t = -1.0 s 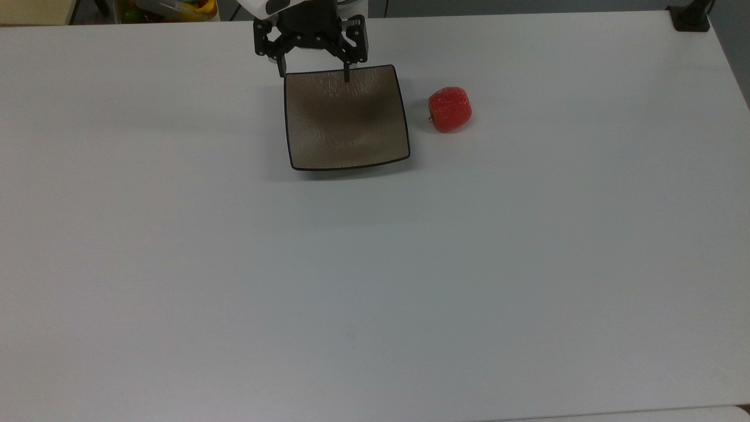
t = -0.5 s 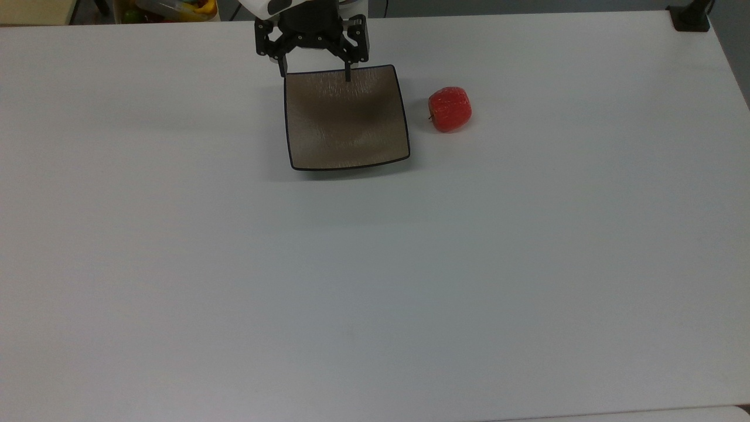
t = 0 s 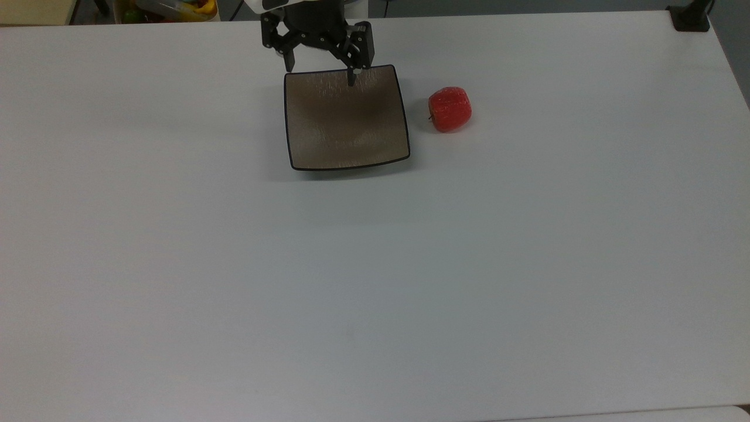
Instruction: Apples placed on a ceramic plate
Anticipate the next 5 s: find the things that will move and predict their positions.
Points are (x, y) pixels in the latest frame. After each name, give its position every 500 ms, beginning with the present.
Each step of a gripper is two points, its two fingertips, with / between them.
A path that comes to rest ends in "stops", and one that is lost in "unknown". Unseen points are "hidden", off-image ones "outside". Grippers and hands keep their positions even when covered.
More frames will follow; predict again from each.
red apple: (450, 109) (450, 109) (450, 109) (450, 109) (450, 109) (450, 110) (454, 112) (466, 108) (431, 105) (378, 111) (334, 104)
gripper: (293, 68)/(349, 81) (354, 59)/(399, 86) (405, 49)/(429, 89) (444, 62)/(466, 99) (448, 80)/(469, 117) (449, 85)/(470, 122) (450, 95)/(466, 123) (464, 92)/(483, 118) (429, 86)/(449, 111) (367, 92)/(387, 121) (364, 88)/(390, 125)

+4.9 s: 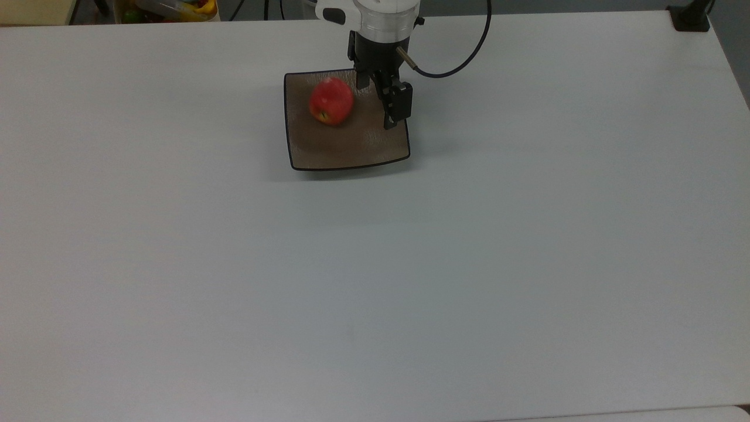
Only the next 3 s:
red apple: (332, 101) (343, 115) (350, 120) (340, 101) stops
gripper: (363, 88)/(389, 124) (364, 89)/(393, 124) (348, 82)/(398, 100) (315, 80)/(370, 79) (290, 60)/(349, 60) (268, 42)/(329, 44) (278, 43)/(338, 46)

